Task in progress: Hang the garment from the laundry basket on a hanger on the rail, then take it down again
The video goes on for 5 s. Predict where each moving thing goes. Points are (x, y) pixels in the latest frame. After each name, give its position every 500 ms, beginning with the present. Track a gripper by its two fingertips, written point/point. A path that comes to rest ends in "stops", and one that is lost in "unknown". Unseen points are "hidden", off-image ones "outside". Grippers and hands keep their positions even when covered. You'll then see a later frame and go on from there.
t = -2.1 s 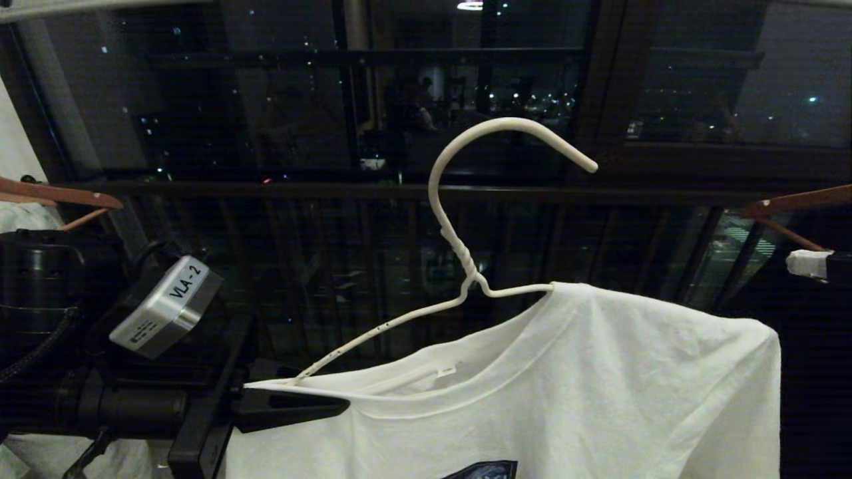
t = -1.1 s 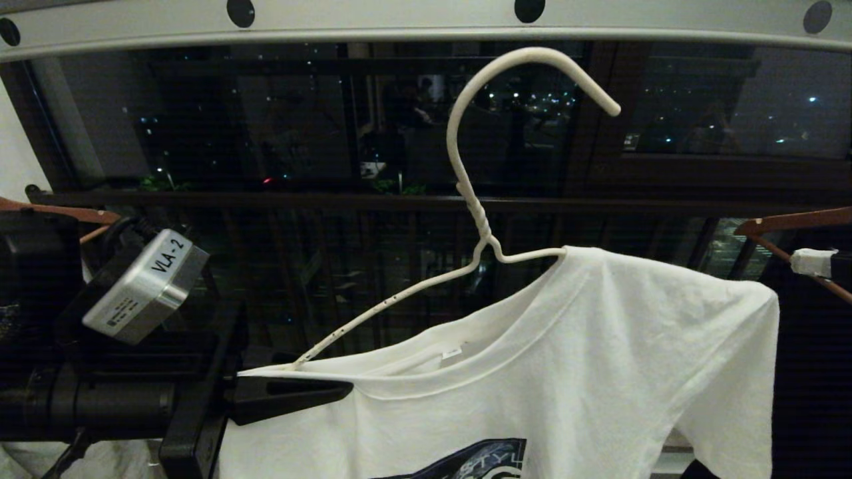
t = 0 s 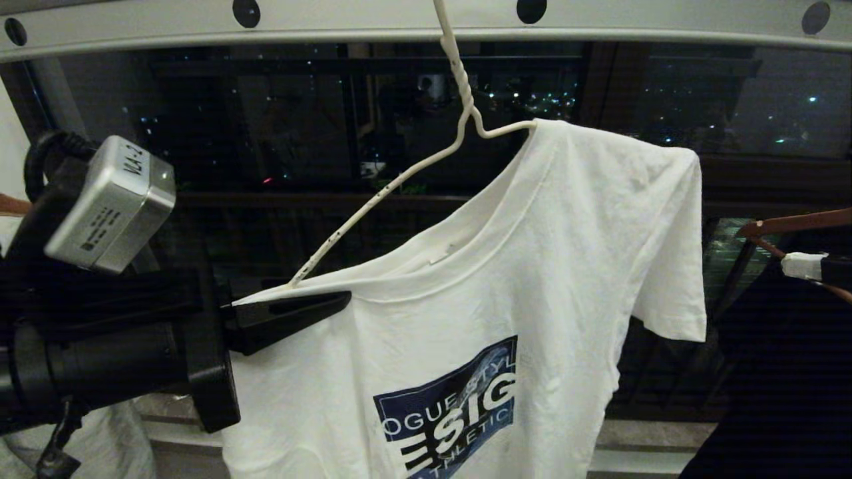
white wire hanger: (469, 180) (460, 172) (457, 177) (458, 182) (462, 186) (472, 191) (472, 195) (471, 199) (482, 201) (470, 203) (449, 205)
white T-shirt with blue print: (482, 330) (455, 325) (451, 328) (454, 328) (459, 330) (469, 333) (472, 338) (465, 347) (475, 347) (461, 348) (437, 351)
robot's left gripper: (340, 280)/(345, 288) (352, 256)/(357, 263) (361, 252)/(367, 257) (368, 252)/(373, 257) (381, 262)/(386, 267) (376, 258)/(398, 278) (341, 224)/(393, 272) (321, 225)/(346, 249) (311, 236)/(314, 239) (303, 237)/(305, 240) (310, 247)/(312, 251)
robot's right gripper: (781, 267)/(781, 267) (778, 270)/(779, 270) (778, 271)/(779, 271) (777, 273)/(778, 273) (776, 274)/(776, 273) (775, 276)/(776, 275) (775, 275)/(775, 274) (743, 286)/(744, 285) (688, 277)/(690, 276) (661, 267)/(689, 255) (613, 252)/(636, 225)

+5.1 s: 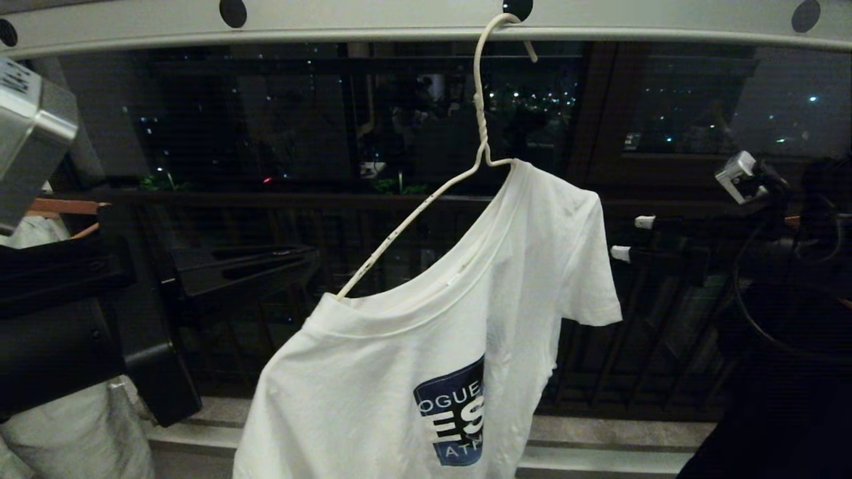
white wire hanger: (446, 205) (472, 202) (472, 201) (470, 200) (470, 197) (474, 188) (477, 181) (481, 181) (484, 181) (478, 184) (464, 191)
white T-shirt with blue print: (434, 351) (464, 346) (463, 347) (459, 348) (454, 349) (443, 349) (436, 349) (440, 349) (443, 350) (437, 353) (437, 355)
robot's left gripper: (310, 248)/(313, 251) (319, 254)/(321, 257) (322, 256)/(325, 259) (322, 263)/(324, 266) (317, 258)/(319, 261) (315, 258)/(318, 261) (311, 255)/(314, 259) stops
robot's right gripper: (609, 254)/(631, 226) (583, 275)/(588, 242) (571, 266)/(572, 259) (595, 266)/(595, 265) (590, 284)/(590, 283) (577, 306)/(577, 306) (583, 327)/(584, 326) (587, 335)/(587, 335) (589, 342)/(590, 341) (590, 339)/(590, 338) (589, 331)/(605, 310)

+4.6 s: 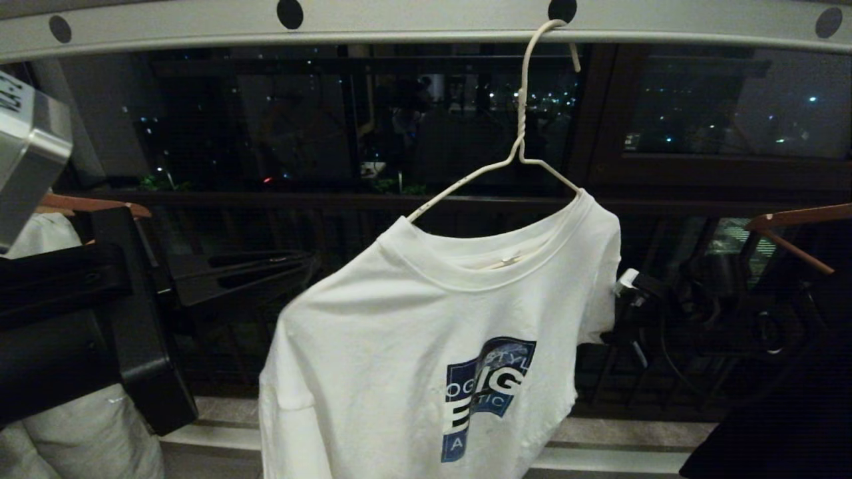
white wire hanger: (477, 185) (461, 193) (442, 201) (435, 207) (475, 210) (500, 210) (493, 210) (475, 210) (468, 215) (481, 214) (496, 212)
white T-shirt with blue print: (435, 354) (438, 355) (430, 358) (421, 360) (463, 351) (491, 345) (478, 346) (468, 343) (468, 346) (476, 345) (485, 343)
robot's left gripper: (307, 253)/(309, 257) (308, 255)/(310, 259) (313, 265)/(316, 269) (245, 296)/(247, 299) (6, 368)/(9, 371) outside outside outside stops
robot's right gripper: (588, 340)/(591, 334) (592, 323)/(611, 300) (626, 313)/(651, 282) (736, 349)/(737, 348) outside outside outside outside stops

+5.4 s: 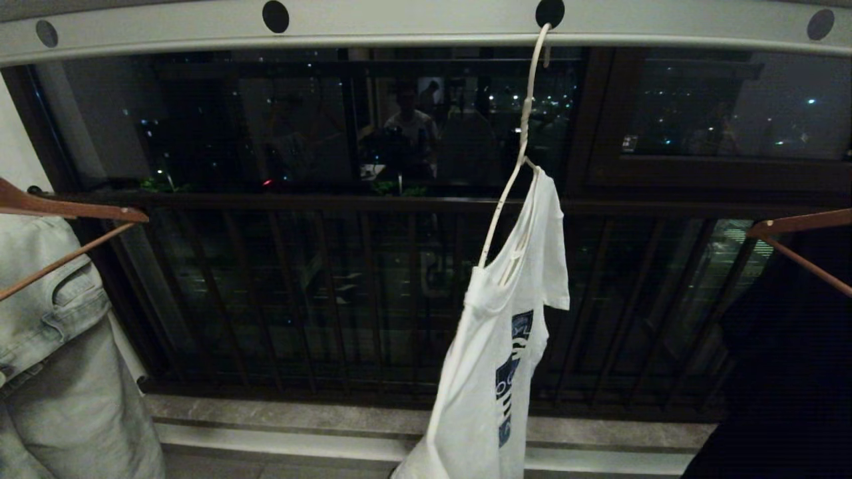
white wire hanger: (509, 210) (487, 210) (455, 210) (450, 212) (465, 212) (475, 206) (483, 200) (467, 197) (447, 196) (451, 196) (462, 196)
white T-shirt with blue print: (493, 342) (472, 345) (445, 350) (440, 350) (449, 353) (457, 349) (463, 346) (448, 348) (434, 353) (435, 352) (446, 350)
robot's left gripper: outside outside outside outside outside outside outside (45, 383)/(48, 385) (281, 128)/(284, 128) (396, 139)/(446, 146) (432, 152)/(500, 169)

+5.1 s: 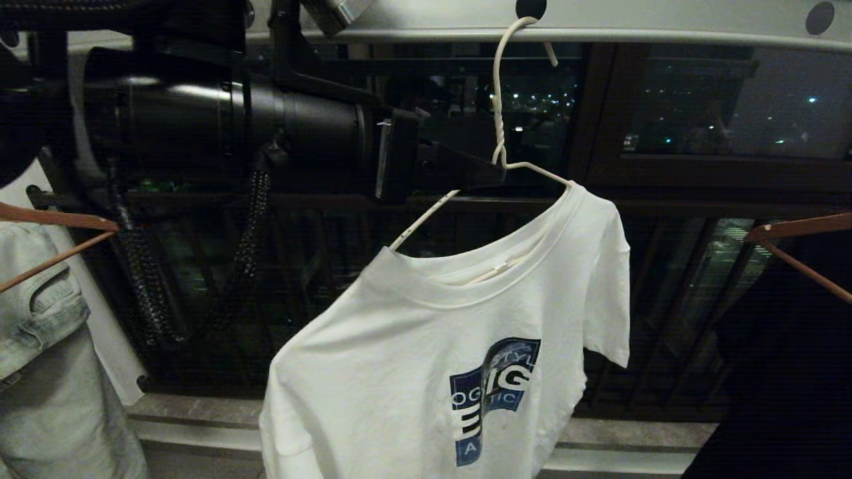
white wire hanger: (463, 196) (474, 191) (485, 186) (496, 182) (500, 174) (488, 161) (472, 157) (445, 176) (422, 247) (423, 302) (426, 299)
white T-shirt with blue print: (447, 350) (459, 342) (471, 335) (483, 330) (489, 327) (481, 323) (469, 320) (453, 331) (445, 367) (446, 391) (434, 384)
robot's left gripper: (439, 152)/(509, 169) (476, 146)/(554, 159) (493, 157)/(567, 170) (523, 162)/(539, 165) (525, 147)/(530, 148) (511, 146)/(516, 147) (500, 141)/(505, 142) (474, 131)/(480, 132) (445, 243)/(449, 246) (437, 274)/(441, 277) (435, 278)/(438, 280)

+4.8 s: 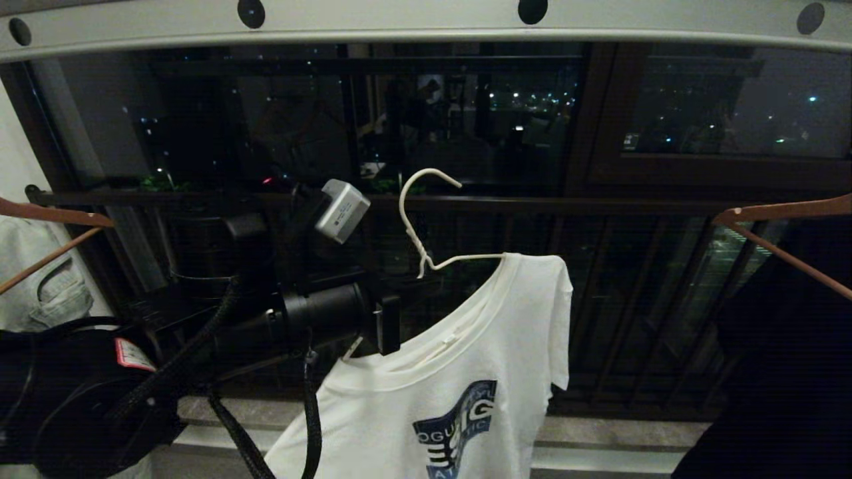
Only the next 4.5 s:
white wire hanger: (427, 298) (425, 300) (424, 300) (426, 298) (420, 280) (419, 267) (425, 270) (434, 271) stops
white T-shirt with blue print: (437, 385) (429, 383) (425, 381) (427, 380) (420, 366) (419, 358) (425, 360) (435, 362) stops
robot's left gripper: (436, 273)/(440, 275) (429, 275)/(433, 277) (430, 278)/(434, 279) (430, 275)/(433, 277) (421, 251)/(425, 252) (420, 242)/(424, 243) (426, 247)/(430, 248) (438, 247)/(443, 248) stops
robot's right gripper: outside outside outside (740, 369)/(741, 369) (592, 281)/(592, 281) (542, 285)/(548, 283) (500, 277)/(539, 271) (474, 272)/(532, 268) (468, 268)/(530, 266) (484, 259)/(539, 259)

